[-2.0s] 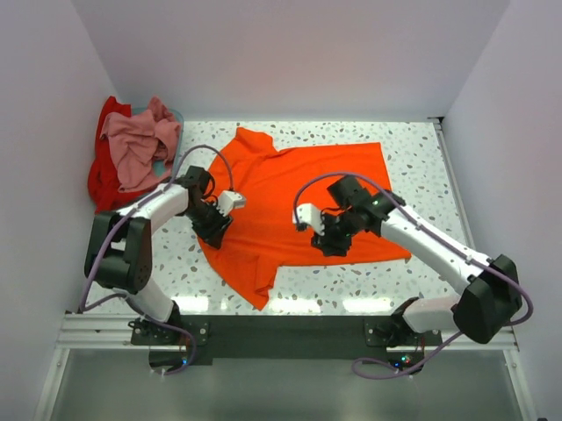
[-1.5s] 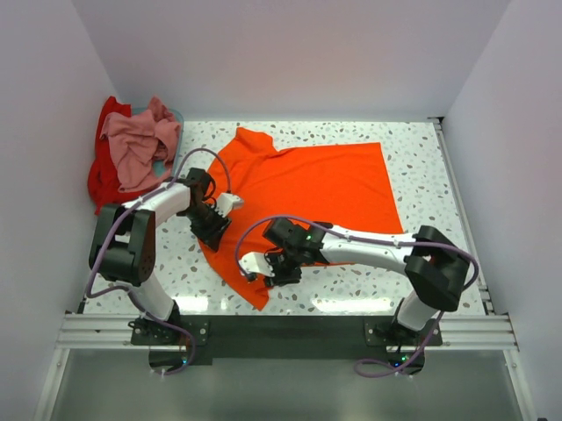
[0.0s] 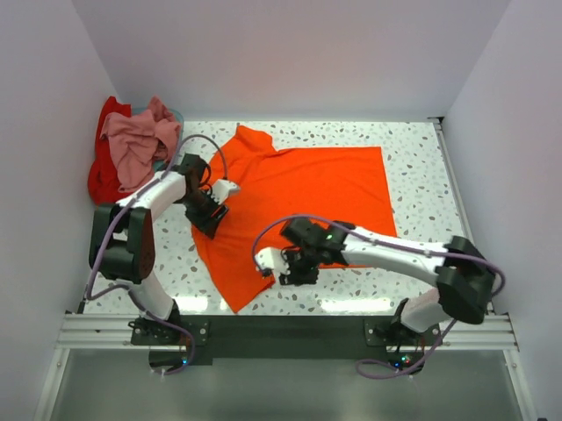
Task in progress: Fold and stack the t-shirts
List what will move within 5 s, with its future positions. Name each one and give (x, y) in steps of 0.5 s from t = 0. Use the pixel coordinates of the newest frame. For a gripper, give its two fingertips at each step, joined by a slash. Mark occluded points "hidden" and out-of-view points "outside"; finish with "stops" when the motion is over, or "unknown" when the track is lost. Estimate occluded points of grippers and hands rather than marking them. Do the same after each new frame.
robot's left gripper: (205, 228)/(213, 237) (207, 209)/(216, 218) (200, 230)/(207, 239) (203, 231)/(212, 240) (219, 134)/(234, 141) (223, 129)/(241, 135) (224, 130)/(242, 135) (226, 135)/(245, 138) (230, 136)/(245, 138) (238, 135)/(242, 135) (239, 131)/(239, 131)
robot's right gripper: (296, 284)/(294, 274) (354, 259)/(355, 254) (377, 266)/(378, 264) (376, 263)/(377, 259) (367, 174)/(372, 171) (367, 159)/(376, 157) (367, 155)/(379, 152) (366, 153)/(377, 150) (367, 152)/(374, 151) (369, 153)/(369, 153) (370, 153)/(370, 153)

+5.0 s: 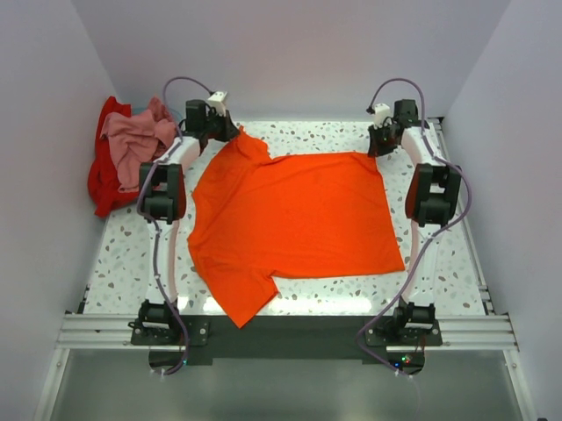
orange t-shirt: (291, 221) (291, 221) (291, 221) (291, 224) (291, 230) (291, 234) stops
robot's left gripper: (239, 131)/(239, 131) (232, 122)/(232, 122) (216, 133)/(216, 133) (213, 147)/(213, 147) (214, 177)/(214, 177) (217, 200)/(217, 200) (219, 210)/(220, 211) (216, 210)/(220, 219) (230, 181)/(236, 191) (242, 195)/(247, 203) (258, 218)/(258, 221)
robot's right gripper: (370, 154)/(370, 154) (373, 149)/(373, 149) (378, 153)/(378, 153) (379, 160)/(379, 160) (378, 170)/(378, 170) (380, 188)/(380, 188) (382, 192)/(382, 192) (385, 197)/(386, 196) (385, 184)/(389, 179) (383, 188)/(387, 185) (383, 189)/(387, 185)

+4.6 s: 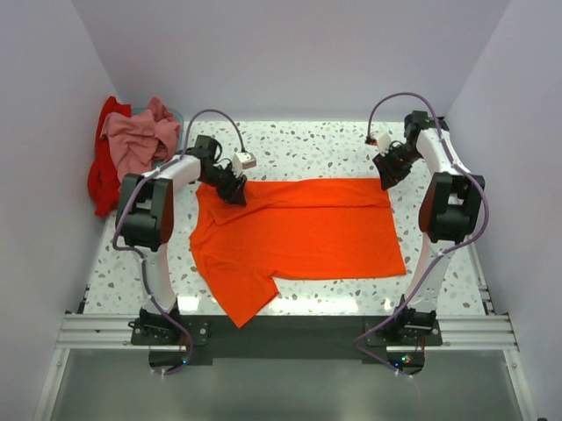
orange t-shirt: (292, 236) (292, 236) (292, 236) (292, 236) (292, 236) (292, 236) (292, 235) (292, 235) (293, 226) (294, 214) (294, 211)
robot's left gripper: (244, 198)/(247, 204) (260, 222)/(261, 231) (214, 175)/(221, 179) (200, 174)/(210, 175) (207, 177)/(210, 177) (202, 180)/(202, 180) (197, 172)/(204, 173) (219, 184)/(226, 187) (213, 192)/(219, 195) (214, 170)/(225, 175) (212, 180)/(223, 197)
robot's right gripper: (383, 189)/(387, 185) (383, 189)/(387, 185) (377, 182)/(380, 179) (366, 180)/(369, 178) (372, 186)/(374, 183) (377, 187)/(380, 184) (375, 186)/(380, 181) (379, 193)/(381, 190) (383, 200)/(385, 198) (380, 185)/(386, 179) (384, 199)/(397, 180)

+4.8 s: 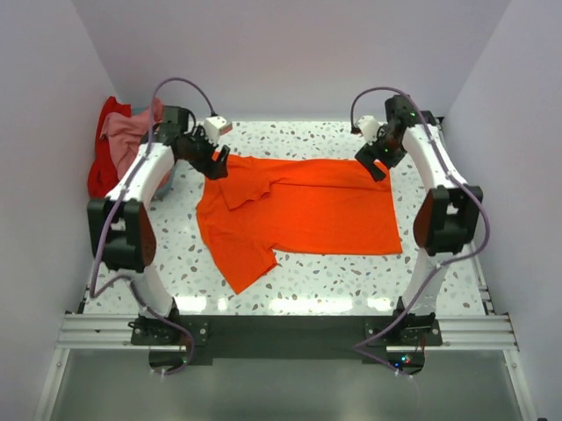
robot's left gripper: (213, 162)/(227, 175) (213, 231)/(219, 249) (217, 237)/(222, 255) (223, 249)/(227, 269) (226, 249)/(229, 266) (228, 261)/(228, 261) (225, 247)/(225, 247) (227, 211)/(227, 211) (225, 195)/(225, 195) (229, 191)/(229, 191) (230, 192)/(230, 192)
robot's right gripper: (376, 180)/(392, 161) (395, 260)/(400, 248) (392, 254)/(395, 245) (396, 251)/(396, 250) (396, 250)/(396, 250) (394, 253)/(394, 253) (400, 254)/(400, 254) (395, 234)/(395, 234) (393, 220)/(393, 220) stops

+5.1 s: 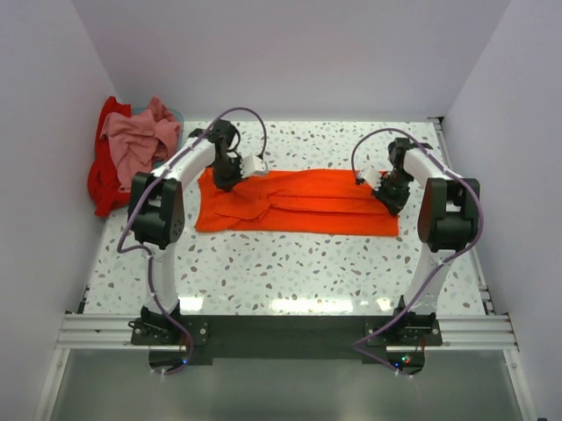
robot's left gripper: (229, 190)/(229, 190) (205, 188)/(211, 199) (200, 208)/(210, 219) (201, 213)/(210, 222) (207, 219)/(211, 223) (205, 216)/(205, 216) (202, 226)/(207, 230) (213, 216)/(220, 221) (217, 221)/(225, 224) (220, 227)/(227, 229) (223, 227)/(226, 227)
robot's right gripper: (393, 215)/(394, 215) (396, 218)/(404, 210) (393, 232)/(404, 228) (393, 234)/(398, 233) (394, 234)/(394, 234) (403, 234)/(403, 234) (402, 240)/(409, 237) (349, 207)/(357, 203) (269, 217)/(278, 216) (260, 226)/(269, 227) (264, 229)/(270, 230)

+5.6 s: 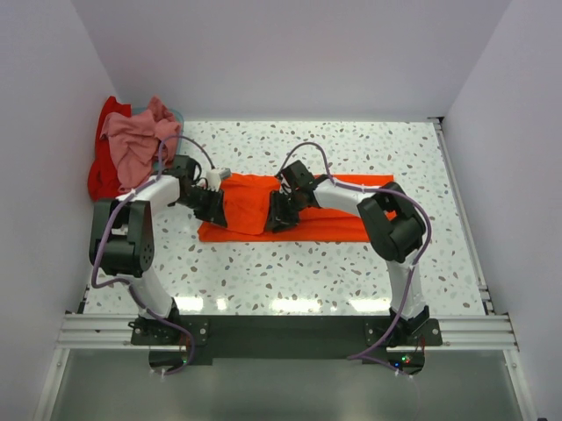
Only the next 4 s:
robot's left gripper: (226, 225)/(227, 225) (226, 226)/(227, 226) (231, 208)/(231, 208) (239, 193)/(239, 193) (238, 186)/(240, 187) (226, 193)/(231, 194) (236, 204)/(243, 204) (244, 192)/(251, 192) (252, 168)/(258, 169)
robot's right gripper: (265, 230)/(272, 232) (262, 228)/(266, 229) (265, 224)/(265, 224) (268, 203)/(269, 204) (275, 196)/(278, 198) (288, 200)/(290, 201) (311, 216)/(312, 216) (324, 229)/(324, 229) (324, 229)/(324, 229)

